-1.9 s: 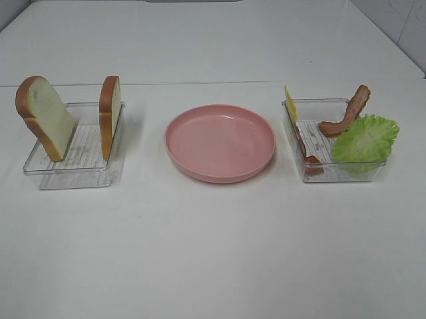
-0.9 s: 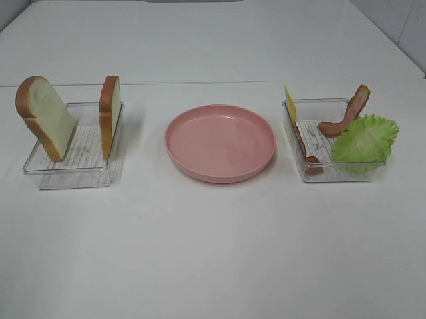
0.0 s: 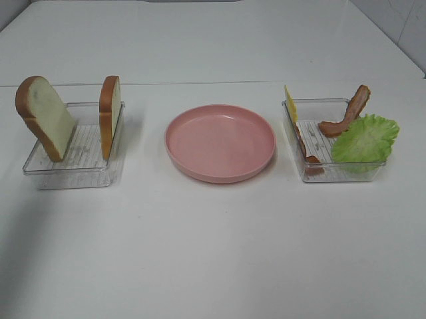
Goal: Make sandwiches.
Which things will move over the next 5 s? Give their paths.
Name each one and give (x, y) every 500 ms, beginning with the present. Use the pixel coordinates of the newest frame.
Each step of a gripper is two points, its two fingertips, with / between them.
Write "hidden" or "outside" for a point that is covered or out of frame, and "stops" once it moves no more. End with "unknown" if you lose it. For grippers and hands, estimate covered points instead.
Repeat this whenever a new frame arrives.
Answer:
bread slice: (110, 117) (110, 117) (110, 117) (110, 117) (110, 117) (110, 117) (111, 105) (114, 60) (169, 49) (219, 100) (233, 119)
left gripper: outside outside (0, 39)/(56, 39) (54, 60)/(119, 60) (78, 90)/(142, 94) (82, 107)/(132, 112) (92, 95)/(117, 99) (96, 42)/(117, 48) (146, 25)/(168, 30) (197, 84)/(217, 87) (211, 107)/(232, 109)

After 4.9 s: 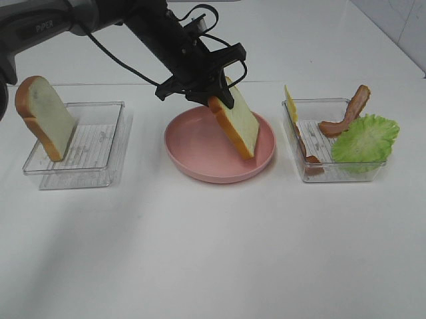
bread slice: (233, 118) (234, 126) (223, 131) (214, 140) stops
left gripper: (211, 106)/(232, 108) (211, 114)/(234, 115) (187, 126)/(245, 110) (176, 112)/(231, 102) (171, 57)/(233, 54) (128, 13)/(199, 17) outside outside outside outside outside

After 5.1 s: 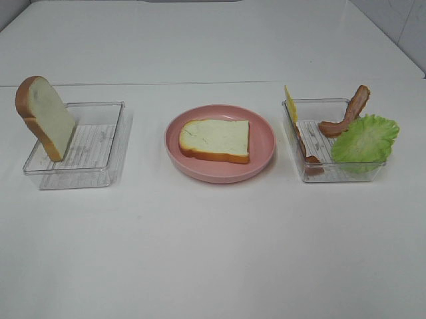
right gripper: outside outside outside outside outside outside outside (362, 115)/(419, 124) (359, 130)/(407, 144) (368, 137)/(393, 143) (377, 138)/(382, 137)

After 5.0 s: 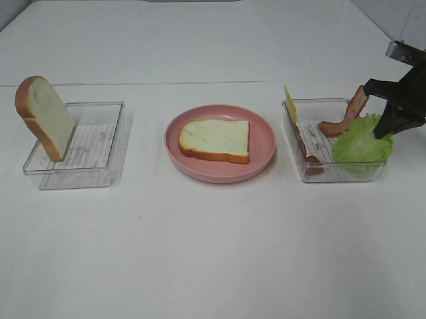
green lettuce leaf: (363, 142) (367, 94) (277, 61) (214, 96) (201, 117) (212, 128) (220, 136) stops
right gripper: (377, 138)/(382, 137) (370, 87)/(375, 86) (279, 55)/(283, 53) (214, 89)/(218, 87) (196, 110)/(211, 104) (200, 119)/(230, 106) (215, 119)/(258, 101) (260, 90)/(311, 74) (306, 62)/(363, 47) (338, 52)/(397, 40) (340, 80)/(393, 74)

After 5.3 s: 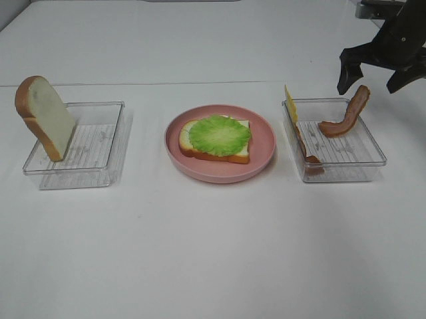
bacon strip: (348, 114) (349, 113) (356, 98) (353, 72) (309, 46) (239, 54) (193, 81) (186, 117) (199, 130) (217, 123) (220, 124)
right gripper: (341, 94)/(391, 92) (342, 104)/(378, 102) (354, 85)/(372, 83) (354, 54)/(360, 52) (309, 23)/(314, 21) (236, 31)/(242, 28) (189, 60)/(194, 57) (184, 98)/(189, 95) (202, 111)/(207, 107) (222, 106)/(228, 102) (220, 116)/(237, 104)

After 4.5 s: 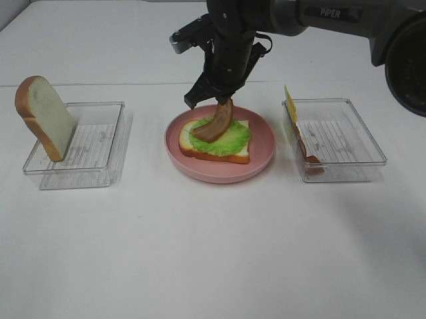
bacon strip: (307, 152) (307, 152) (307, 152) (307, 152) (307, 152) (307, 152) (307, 152) (307, 152) (307, 152) (309, 149) (322, 116)
right gripper: (222, 105)/(227, 102) (221, 116)/(236, 104) (219, 115)/(255, 90) (233, 73)/(278, 44) (254, 79)/(303, 53) (276, 98)/(329, 77) (286, 119)/(340, 102) (279, 144)/(330, 128) (287, 152)/(318, 141) (304, 145)/(310, 142) (319, 109)/(325, 106)

